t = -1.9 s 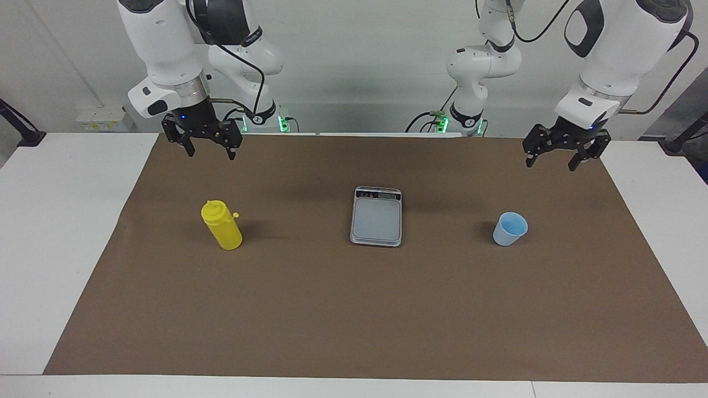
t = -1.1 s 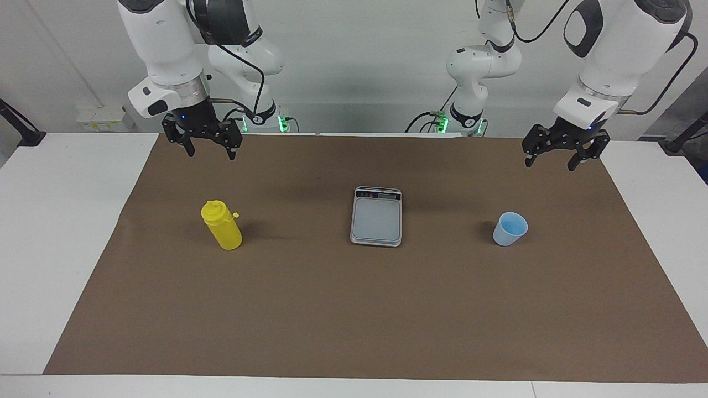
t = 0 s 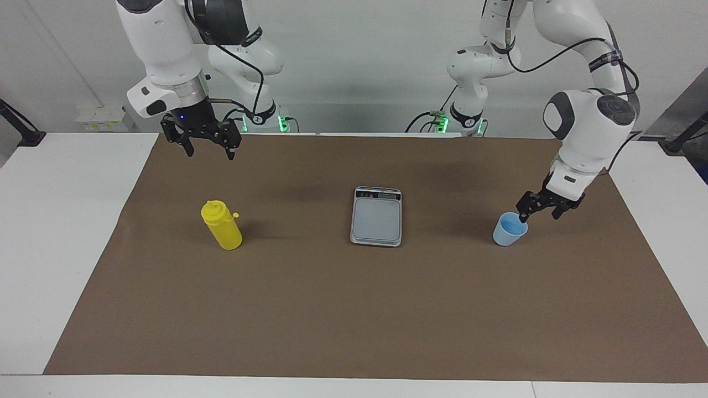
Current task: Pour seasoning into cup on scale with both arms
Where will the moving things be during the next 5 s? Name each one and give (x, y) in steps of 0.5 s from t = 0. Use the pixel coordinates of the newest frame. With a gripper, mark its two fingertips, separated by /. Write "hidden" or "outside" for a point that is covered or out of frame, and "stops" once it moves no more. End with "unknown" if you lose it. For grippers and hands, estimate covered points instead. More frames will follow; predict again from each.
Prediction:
blue plastic cup: (510, 229) (510, 229) (510, 229) (503, 226) (467, 218) (431, 210) (392, 210) (381, 211) stops
robot's left gripper: (526, 220)/(557, 216) (517, 225)/(544, 219) (516, 232)/(526, 229) (525, 231)/(527, 231) (481, 221)/(482, 221) (416, 210)/(417, 210) (397, 215)/(398, 215) (389, 215)/(392, 215) (390, 219)/(416, 218) (457, 212)/(492, 210) (509, 188)/(547, 188)

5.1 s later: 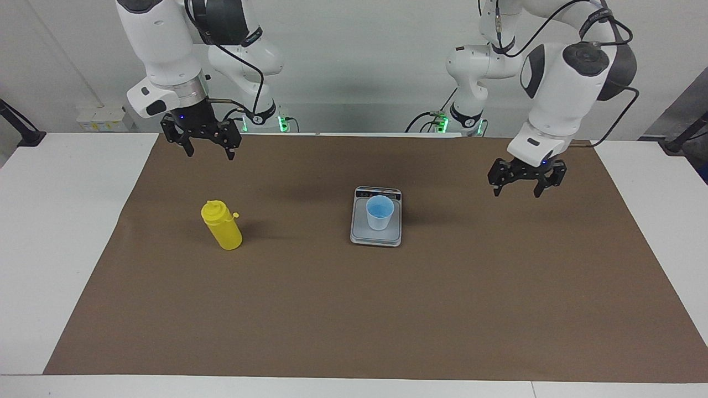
robot's left gripper: (516, 183)/(555, 184) (539, 169)/(579, 171) (544, 166)/(582, 168) (541, 163)/(581, 166) (540, 162)/(580, 165) (540, 162)/(579, 165) (540, 162)/(579, 165) (541, 161)/(581, 164) (544, 161)/(584, 163) stops
robot's right gripper: (193, 154)/(230, 157) (193, 154)/(230, 157) (186, 153)/(223, 158) (187, 155)/(223, 162) (184, 162)/(204, 179) (169, 192)/(177, 215) (180, 214)/(184, 240) (198, 222)/(201, 248) (218, 218)/(220, 244) (228, 217)/(229, 237) (229, 223)/(228, 241)

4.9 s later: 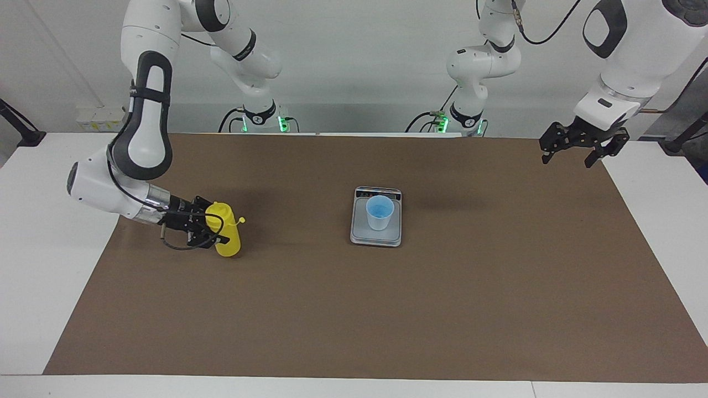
yellow squeeze bottle: (225, 230) (243, 234) (279, 238) (306, 236) (332, 237) (340, 238) (348, 239) (352, 240) (352, 240) (348, 240) (337, 240)
robot's right gripper: (228, 223)/(228, 240) (245, 228)/(243, 244) (281, 235)/(280, 251) (318, 230)/(324, 243) (329, 233)/(341, 242) (335, 233)/(349, 240) (344, 238)/(360, 242) (347, 240)/(363, 243) (347, 240)/(363, 243) (348, 238)/(364, 240) (335, 240)/(348, 243)

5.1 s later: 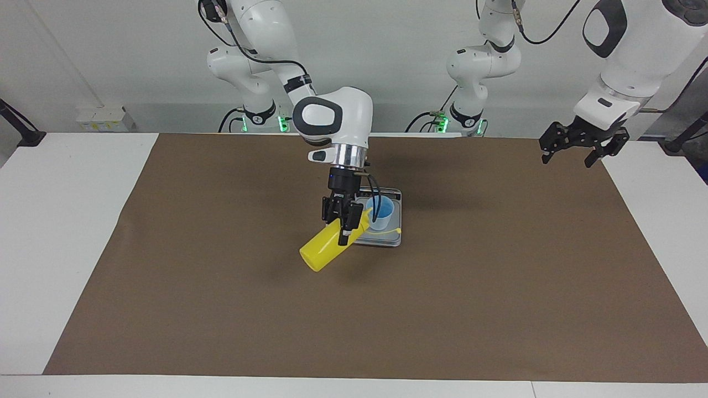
yellow squeeze bottle: (333, 241) (319, 244) (309, 243) (279, 233) (256, 224) (248, 219) (240, 207) (234, 208) stops
robot's right gripper: (331, 241)/(342, 245) (317, 243)/(324, 252) (303, 239)/(308, 251) (278, 228)/(284, 243) (257, 219)/(259, 235) (244, 205)/(243, 221) (245, 195)/(242, 214) (222, 192)/(218, 215) (193, 181)/(204, 198) (207, 175)/(236, 184) (204, 159)/(240, 165)

